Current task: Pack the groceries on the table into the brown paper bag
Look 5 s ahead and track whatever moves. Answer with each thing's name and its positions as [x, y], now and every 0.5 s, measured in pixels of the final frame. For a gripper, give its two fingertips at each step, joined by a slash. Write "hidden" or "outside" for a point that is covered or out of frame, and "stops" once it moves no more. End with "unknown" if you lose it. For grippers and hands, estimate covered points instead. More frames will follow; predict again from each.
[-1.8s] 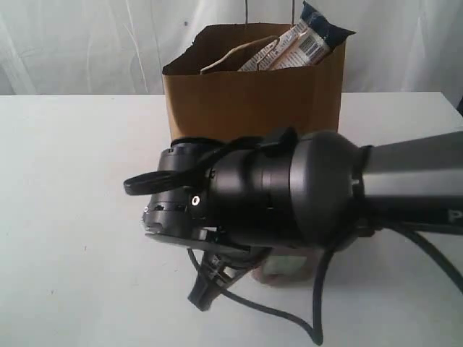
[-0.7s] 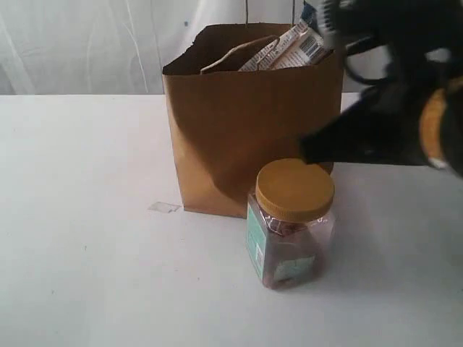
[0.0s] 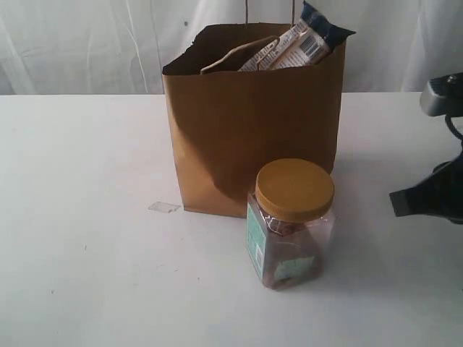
clear jar with yellow lid: [291, 225] [291, 225] [291, 225] [291, 225] [291, 225] [291, 225] [291, 225] [285, 226] [285, 232] [286, 238] [285, 238]
robot's left gripper: outside outside outside [72, 92]/[75, 93] [169, 196]/[200, 244] [183, 194]/[209, 252] [223, 205]/[252, 259] [249, 205]/[279, 260] [252, 208]/[280, 266] [271, 209]/[294, 275] [272, 218]/[292, 286]
robot's right gripper: [414, 202]/[414, 202] [400, 181]/[400, 181] [380, 195]/[381, 195] [381, 194]/[382, 194] [374, 204]/[374, 204] [367, 211]/[367, 211] [353, 210]/[353, 210] [327, 218]/[327, 218] [319, 232]/[319, 232] [315, 228]/[315, 228] [320, 218]/[320, 218]

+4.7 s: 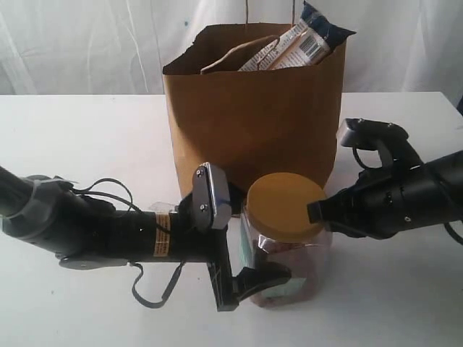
clear jar with yellow lid: [285, 239] [285, 237] [284, 236] [284, 236] [310, 214] [315, 124] hidden hidden hidden hidden hidden
robot's left gripper: [272, 210]/[295, 277] [272, 218]/[292, 286] [266, 220]/[290, 272] [266, 220]/[290, 271] [286, 192]/[306, 256] [291, 109]/[307, 209] outside/[159, 10] outside outside outside outside
robot's right gripper: [317, 224]/[317, 224] [332, 196]/[332, 196] [393, 158]/[393, 158] [460, 138]/[460, 138] outside outside stops

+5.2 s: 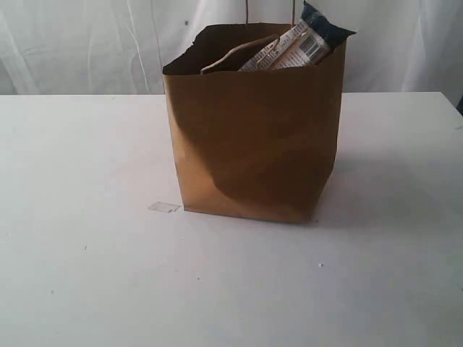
clear jar with yellow lid: hidden hidden [276, 9] [273, 23] [270, 31] [268, 34] [265, 36] [258, 47] [249, 62] stops
robot's left gripper: outside outside outside/[273, 30] outside/[258, 36] [238, 17]/[246, 79] [230, 10]/[242, 72] [229, 10]/[242, 71] [227, 10]/[241, 78] [226, 10]/[240, 79] outside/[212, 25] outside

